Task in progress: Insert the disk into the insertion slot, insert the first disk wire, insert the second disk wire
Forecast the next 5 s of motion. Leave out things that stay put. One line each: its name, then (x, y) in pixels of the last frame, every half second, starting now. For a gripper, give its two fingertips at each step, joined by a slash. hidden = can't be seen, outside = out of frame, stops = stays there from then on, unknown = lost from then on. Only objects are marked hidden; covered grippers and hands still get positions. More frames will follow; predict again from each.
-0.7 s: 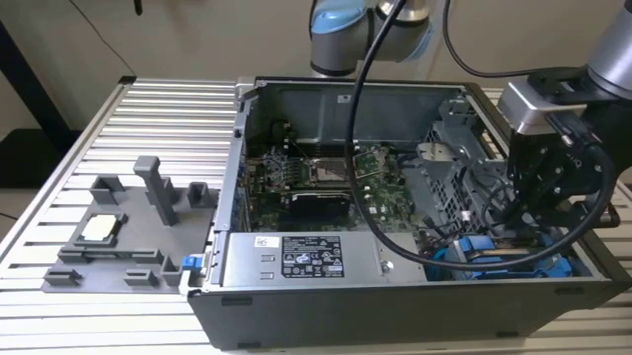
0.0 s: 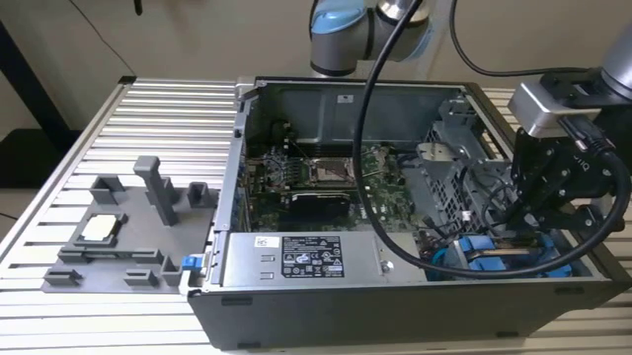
gripper: (513, 218)/(515, 223) (513, 219)/(516, 223) (514, 220)/(517, 225) (512, 222)/(515, 226) (512, 222)/(514, 227) (513, 224)/(516, 228) (513, 226)/(516, 230) (512, 227)/(515, 232) stops

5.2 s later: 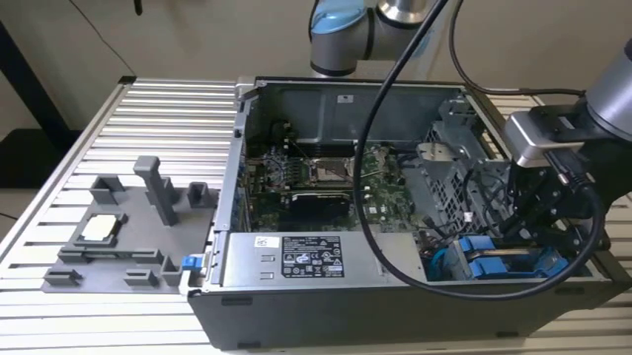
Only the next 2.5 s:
gripper: (509, 232)/(512, 236) (508, 229)/(514, 240) (510, 227)/(515, 238) (511, 226)/(517, 237) (518, 218)/(524, 229) (525, 209)/(531, 220)

